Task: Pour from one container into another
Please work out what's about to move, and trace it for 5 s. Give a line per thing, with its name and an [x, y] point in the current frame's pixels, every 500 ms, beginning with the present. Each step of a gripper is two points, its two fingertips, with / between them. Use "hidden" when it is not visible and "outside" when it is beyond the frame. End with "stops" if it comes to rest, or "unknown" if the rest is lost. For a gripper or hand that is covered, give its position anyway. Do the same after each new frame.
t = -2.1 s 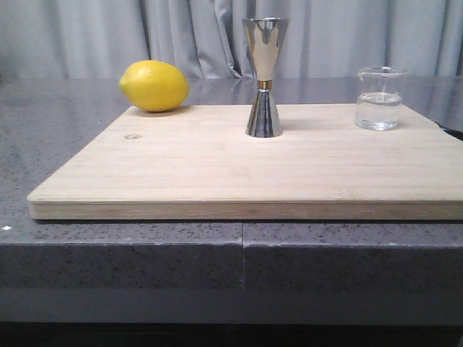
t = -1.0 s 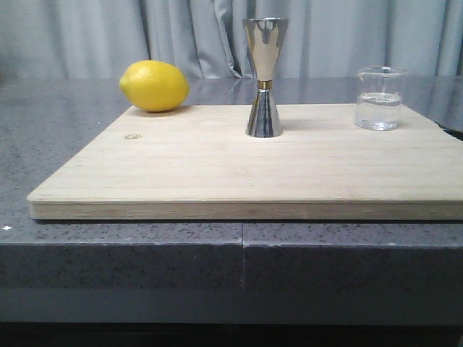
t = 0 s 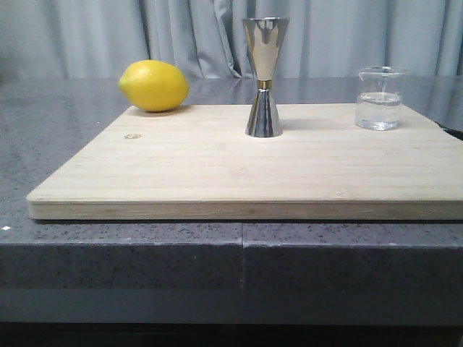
robot's left gripper: outside outside outside outside outside [177, 20]/outside [181, 50]/[198, 43] [183, 54]/[200, 50] [228, 87]/[243, 88] [257, 85]/[273, 90] [275, 86]/[294, 92]

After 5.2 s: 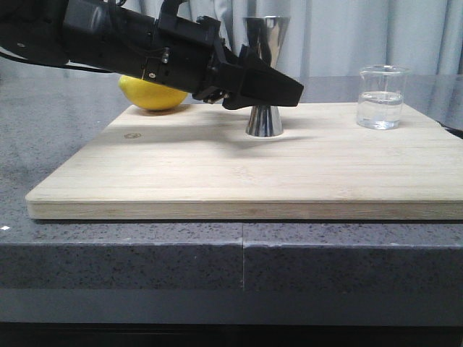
steel double-cone jigger: [265, 77] [265, 77] [268, 74] [275, 61] [281, 50] stops
small clear glass beaker: [381, 98] [381, 98] [381, 98] [381, 98] [381, 98] [381, 98] [381, 98] [382, 98] [383, 96] [383, 87] [386, 69]
robot's left gripper: [276, 88]/[295, 94] [281, 86]/[290, 89] [286, 84]/[291, 85] [293, 72]/[298, 73] [301, 58]/[306, 58] stops
robot's right gripper: outside outside outside outside [419, 105]/outside [382, 103]/[436, 97] [362, 101]/[412, 95] [358, 102]/[407, 96] [364, 100]/[396, 95] [362, 94]/[392, 90] [373, 46]/[405, 40]

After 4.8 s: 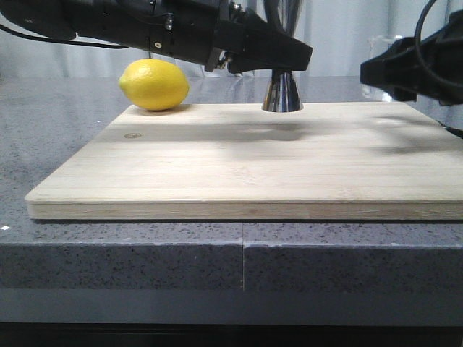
robot's left gripper: [303, 57]/[307, 58] [306, 58]/[310, 58] [310, 57]/[313, 57] [310, 60]/[313, 60] [310, 60]/[313, 60] [309, 63]/[312, 63] stops
robot's right gripper: [368, 72]/[400, 68] outside outside outside outside outside outside outside outside outside outside

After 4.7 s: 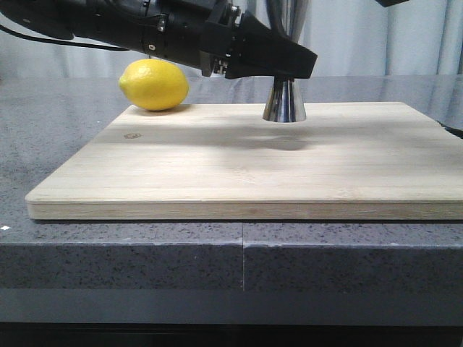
steel double-cone jigger: [286, 57] [286, 57] [286, 57] [286, 57] [286, 57] [286, 58] [295, 60] stops
robot's left gripper: [309, 65]/[311, 65] [309, 65]/[311, 65] [309, 65]/[311, 65] [309, 65]/[311, 65] [309, 65]/[311, 65] [309, 66]/[312, 66] [318, 70]/[321, 70] stops

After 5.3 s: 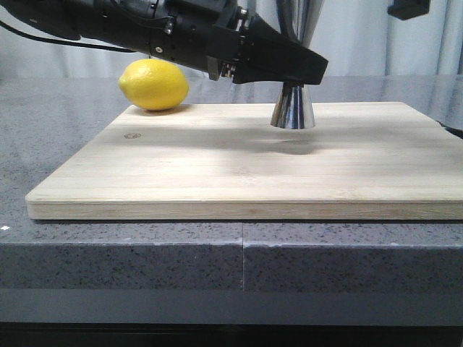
steel double-cone jigger: [297, 61] [297, 61] [297, 61] [297, 61] [297, 61] [297, 61] [297, 61] [297, 61] [297, 61] [292, 60] [267, 56]
small clear glass beaker: hidden hidden [370, 22] [363, 66] [360, 89] [363, 93] [367, 93] stops
robot's left gripper: [318, 70]/[321, 70] [318, 70]/[321, 70] [318, 70]/[321, 70] [318, 70]/[321, 71] [318, 70]/[321, 71] [318, 70]/[321, 71] [318, 70]/[321, 71] [318, 70]/[321, 71] [318, 70]/[321, 71] [318, 69]/[321, 70] [278, 66]/[280, 66]
robot's right gripper: outside outside [357, 23]/[383, 10] [354, 72]/[378, 64] [343, 97]/[367, 90] [348, 97]/[371, 90] [349, 99]/[373, 92] [348, 104]/[376, 95] [342, 77]/[380, 70] outside outside

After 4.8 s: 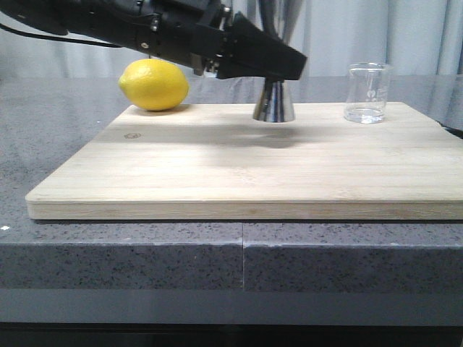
steel double-cone jigger: [278, 56] [250, 56] [238, 55] [237, 55] [236, 56] [234, 56] [234, 65] [233, 74] [232, 79] stops
robot's left gripper: [297, 67]/[299, 67] [269, 70]/[271, 71] [256, 70]/[258, 71] [245, 69]/[246, 70] [244, 72]/[246, 73] [253, 70]/[255, 71] [253, 83]/[254, 85] [252, 89]/[253, 91] [252, 91]/[253, 93] [252, 92]/[253, 95] [251, 95]/[252, 98]

